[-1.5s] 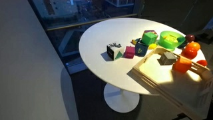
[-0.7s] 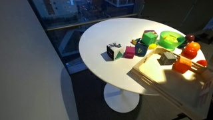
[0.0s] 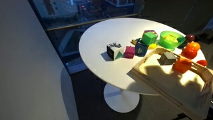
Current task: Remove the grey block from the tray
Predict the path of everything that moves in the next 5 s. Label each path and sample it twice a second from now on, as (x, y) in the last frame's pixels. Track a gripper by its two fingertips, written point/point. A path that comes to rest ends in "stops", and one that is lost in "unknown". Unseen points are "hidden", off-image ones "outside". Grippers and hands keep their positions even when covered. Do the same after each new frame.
gripper: outside outside outside outside (200, 30)/(197, 39) (184, 38)/(184, 47) (174, 43)/(176, 53) (168, 46)/(171, 56) (167, 51)/(171, 61) (165, 54)/(168, 63) (164, 53)/(165, 59)

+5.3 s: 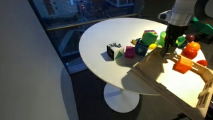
grey block: (168, 53) (175, 48) (185, 44) (194, 40) (200, 43) (200, 45) (199, 46) (197, 45) (196, 45) stops
gripper: (165, 50)/(166, 56) (171, 44)/(172, 49) (180, 37)/(179, 42) (191, 36)/(189, 40) (198, 38)/(196, 42) (197, 42)/(195, 46) (196, 43)/(194, 46) (196, 42)/(193, 45) (195, 42)/(191, 45) (194, 42)/(191, 46) (196, 40)/(190, 45)

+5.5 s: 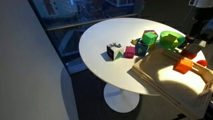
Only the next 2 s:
gripper: (196, 38)/(191, 43) (200, 35)/(195, 39) (211, 31)/(207, 35) outside/(212, 29) outside

